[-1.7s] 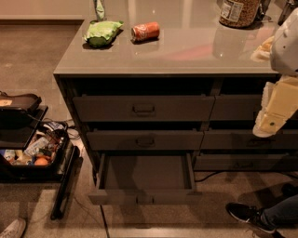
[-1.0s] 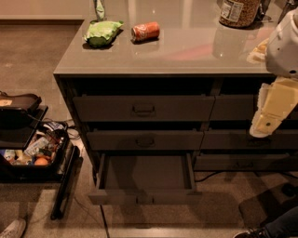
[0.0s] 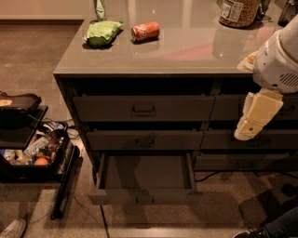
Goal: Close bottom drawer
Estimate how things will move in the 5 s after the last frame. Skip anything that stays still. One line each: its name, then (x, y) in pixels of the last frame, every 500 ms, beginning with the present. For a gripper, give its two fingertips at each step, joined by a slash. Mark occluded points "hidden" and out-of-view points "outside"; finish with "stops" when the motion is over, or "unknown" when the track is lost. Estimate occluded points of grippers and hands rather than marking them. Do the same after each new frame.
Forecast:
robot gripper with yellow fingers: (241, 137)/(239, 68) (234, 123)/(234, 83) (231, 118)/(232, 90) (238, 133)/(237, 73) (235, 142)/(235, 73) (228, 147)/(228, 82) (218, 155)/(219, 95) (210, 164)/(212, 108) (209, 171)/(211, 116) (205, 175)/(208, 123) (201, 179)/(205, 131)

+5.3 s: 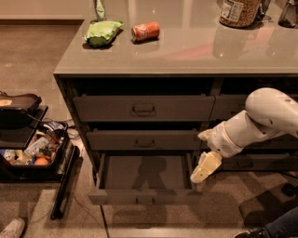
robot gripper with yellow fingers: (194, 180)/(199, 136) (192, 183)/(197, 141) (184, 192)/(190, 156) (181, 195)/(188, 161) (177, 198)/(185, 166) (172, 201)/(181, 172) (167, 204)/(178, 173) (164, 200)/(177, 168) (162, 200)/(175, 167) (160, 207)/(174, 173) (158, 209)/(172, 175)

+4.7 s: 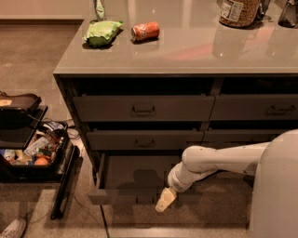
robot gripper with yellow fingers: (159, 210)/(172, 175) (157, 209)/(171, 174) (155, 208)/(172, 173) (153, 206)/(174, 172) (150, 203)/(174, 170) (146, 199)/(171, 170) (145, 202)/(171, 174) (145, 206)/(169, 178) (140, 206)/(164, 177) (140, 208)/(164, 182) (140, 212)/(163, 188)

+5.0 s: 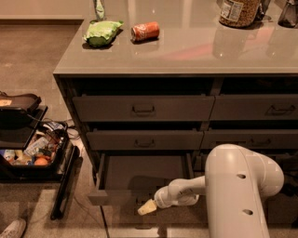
robot gripper with yellow fingers: (140, 212)/(163, 188) (140, 211)/(163, 189) (140, 210)/(164, 188) (138, 205)/(162, 184) (136, 200)/(160, 180) (136, 199)/(159, 180) (135, 198)/(157, 180) stops

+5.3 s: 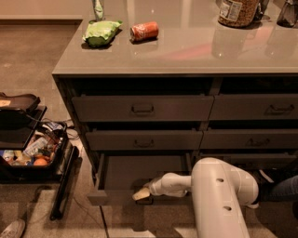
robot gripper with yellow fingers: (134, 198)/(156, 178) (134, 196)/(156, 177) (134, 195)/(156, 177) (134, 195)/(156, 176) (134, 194)/(156, 175) (134, 193)/(155, 175) (134, 192)/(155, 174) (134, 191)/(155, 173) stops

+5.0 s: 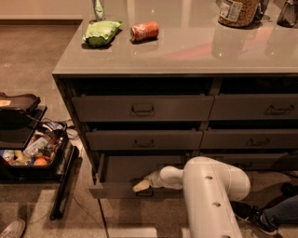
robot gripper with yellow fingers: (134, 190)/(155, 172) (134, 188)/(155, 171) (134, 187)/(155, 171) (134, 188)/(157, 171) (133, 188)/(158, 171) (129, 186)/(155, 169) (129, 186)/(155, 168) (128, 186)/(154, 168) (128, 187)/(154, 168) (127, 187)/(153, 167) (128, 186)/(148, 170)

